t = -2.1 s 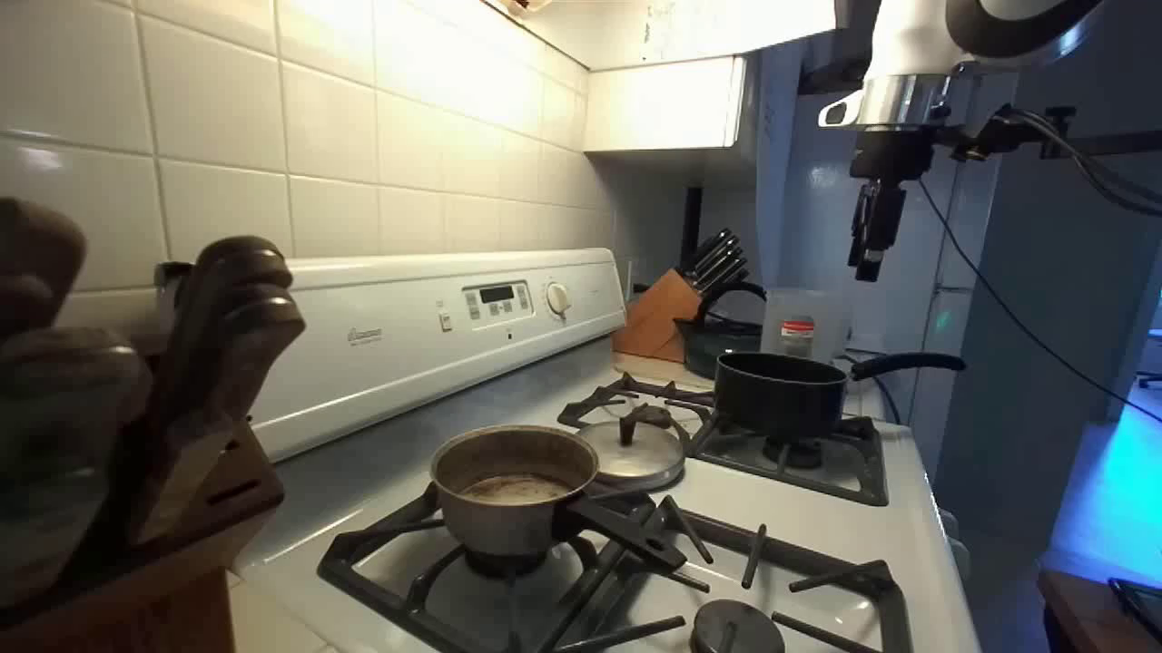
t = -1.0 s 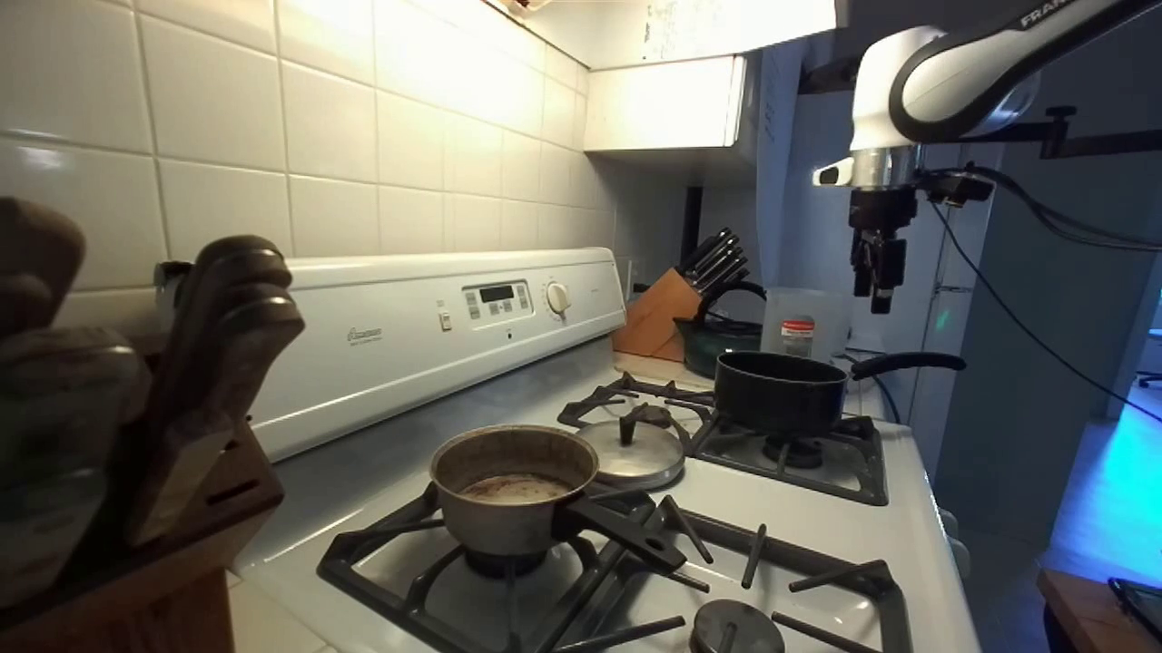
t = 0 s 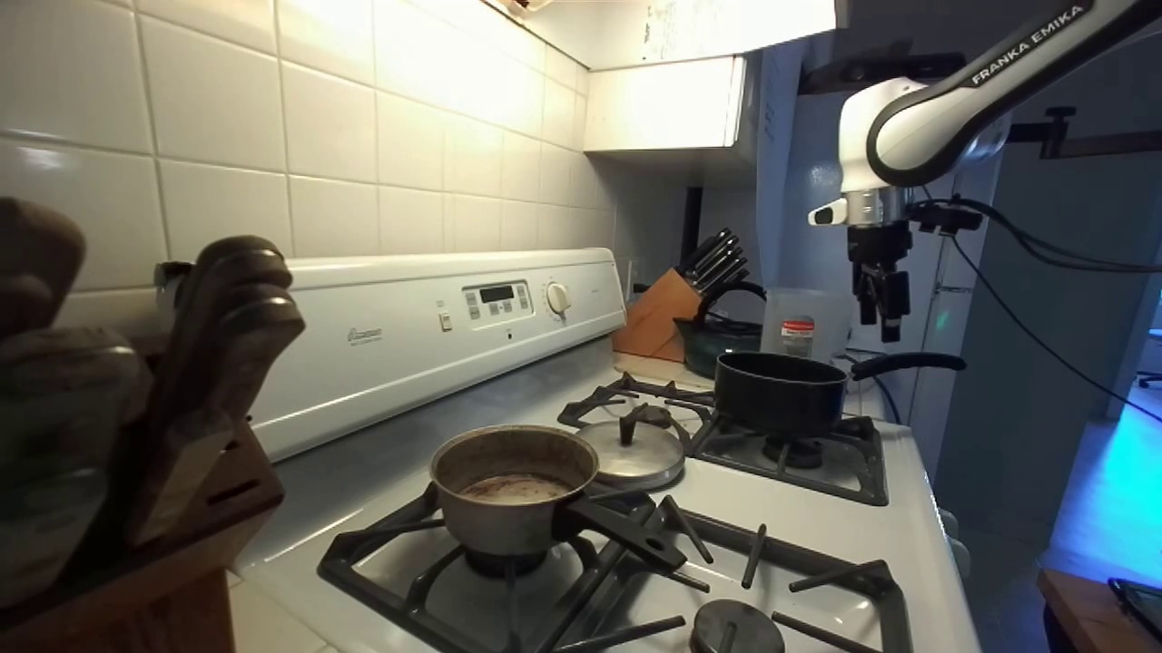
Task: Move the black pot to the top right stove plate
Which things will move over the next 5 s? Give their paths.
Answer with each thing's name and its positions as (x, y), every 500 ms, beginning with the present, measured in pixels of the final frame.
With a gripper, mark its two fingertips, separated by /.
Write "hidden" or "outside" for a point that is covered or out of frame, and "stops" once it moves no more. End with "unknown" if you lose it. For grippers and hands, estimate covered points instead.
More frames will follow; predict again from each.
gripper: (871, 324)/(890, 340) (893, 344)/(915, 361) (894, 354)/(925, 370) (895, 369)/(926, 386) (886, 357)/(914, 373) (877, 356)/(902, 372) (874, 363)/(896, 378) (865, 367)/(883, 380) (861, 374)/(874, 384) stops

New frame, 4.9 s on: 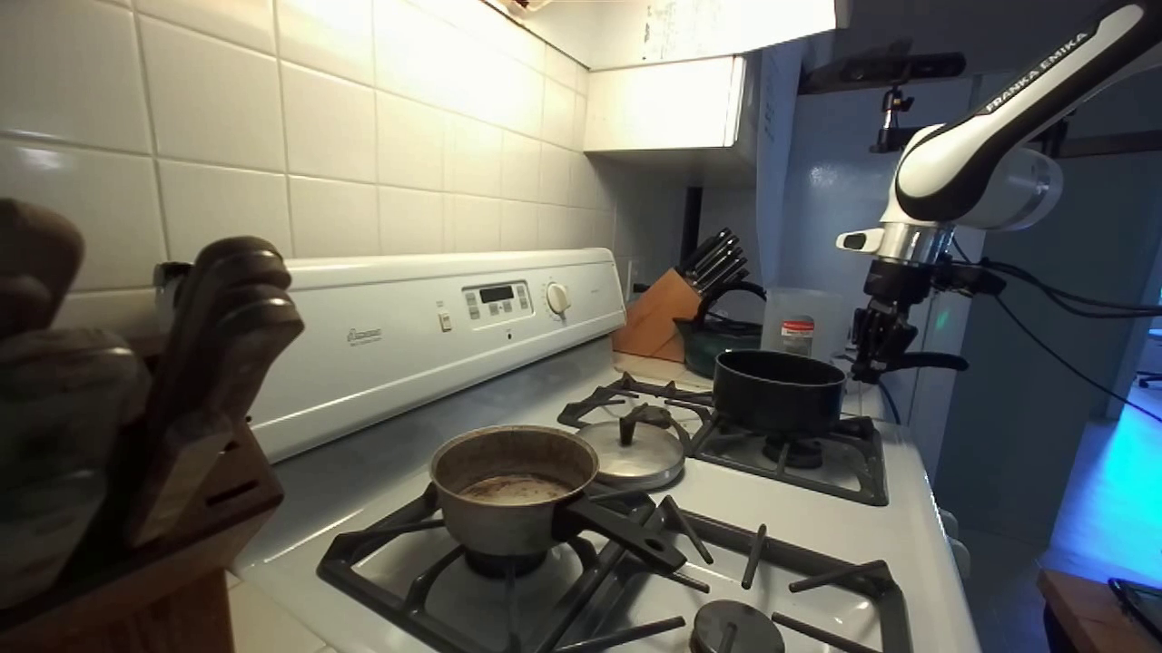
black pot: (792, 390) (783, 390) (774, 386) (770, 386) (772, 390) (772, 390) (757, 390) (735, 389) (714, 388) (687, 379) (665, 371)
gripper: (861, 376)/(869, 382) (854, 374)/(862, 380) (841, 362)/(848, 367) (840, 360)/(846, 365) (845, 377)/(851, 382) (845, 381)/(851, 387) (845, 381)/(851, 386) (831, 384)/(835, 389) (790, 383)/(790, 386) (746, 378)/(742, 380) (728, 371)/(720, 373)

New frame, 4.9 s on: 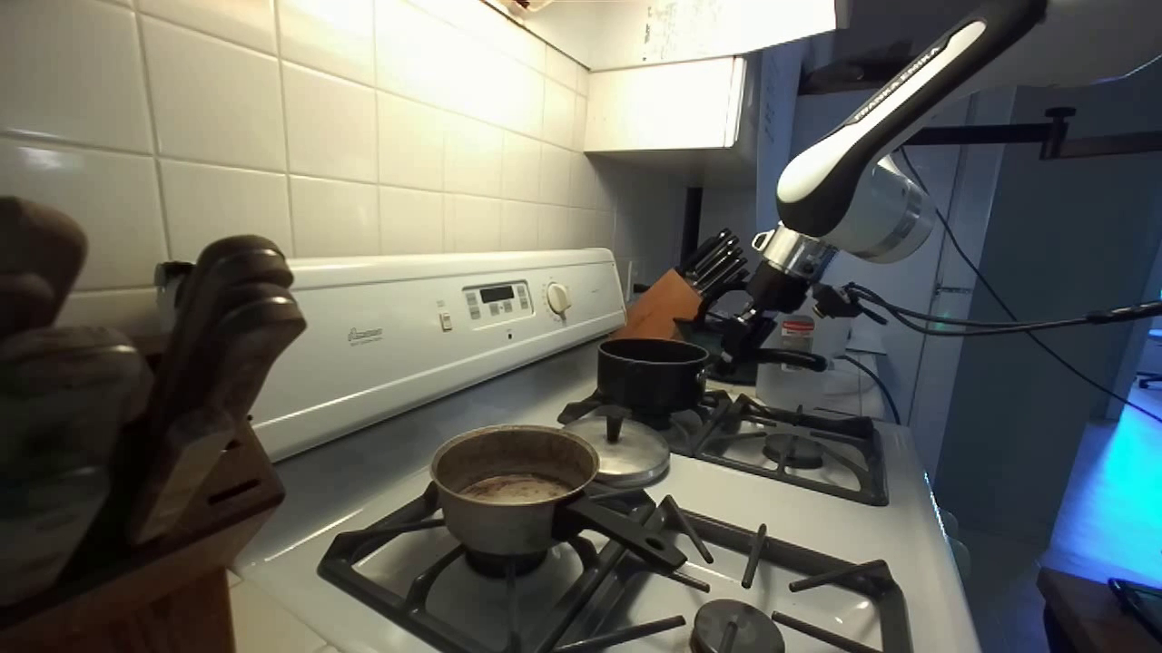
gripper: (729, 372)/(721, 374) (730, 369)/(722, 371) (734, 368)/(725, 370) (736, 370)/(727, 371) (732, 374)/(721, 374) (723, 376)/(710, 375) (718, 377)/(702, 375) (715, 378)/(698, 376) (709, 380)/(691, 377) (705, 379)/(688, 376) (706, 367)/(669, 360)

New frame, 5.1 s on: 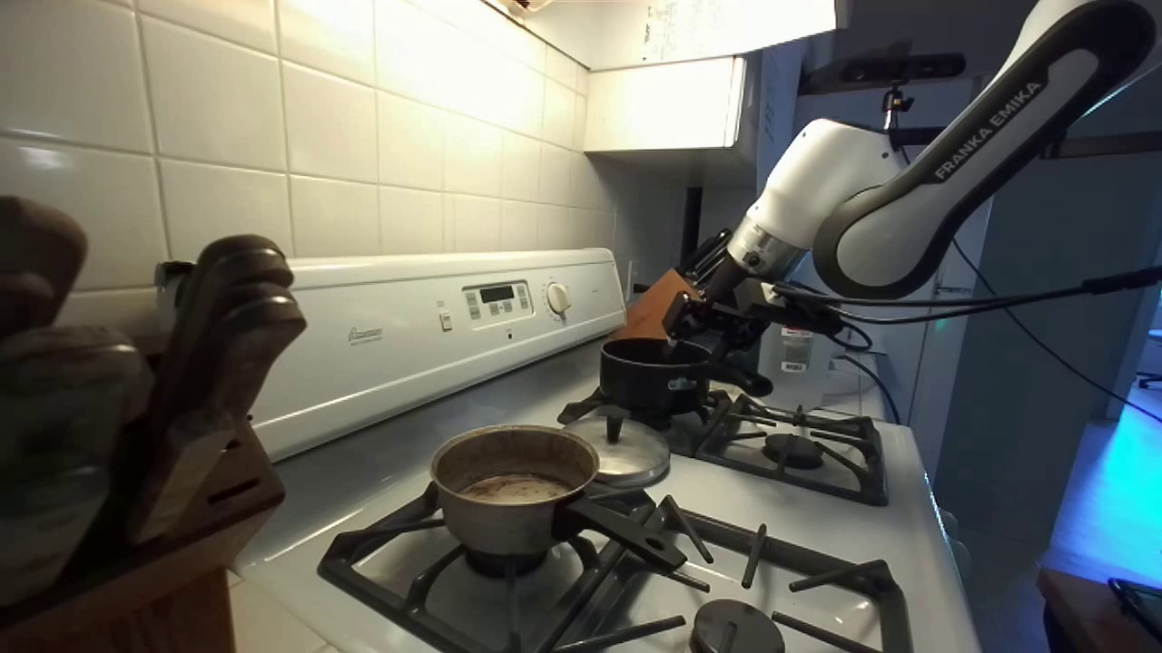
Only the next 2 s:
gripper: (708, 364)/(668, 357) (736, 339)/(692, 334) (786, 290)/(755, 279) (851, 246)/(826, 239) (865, 227)/(842, 228)

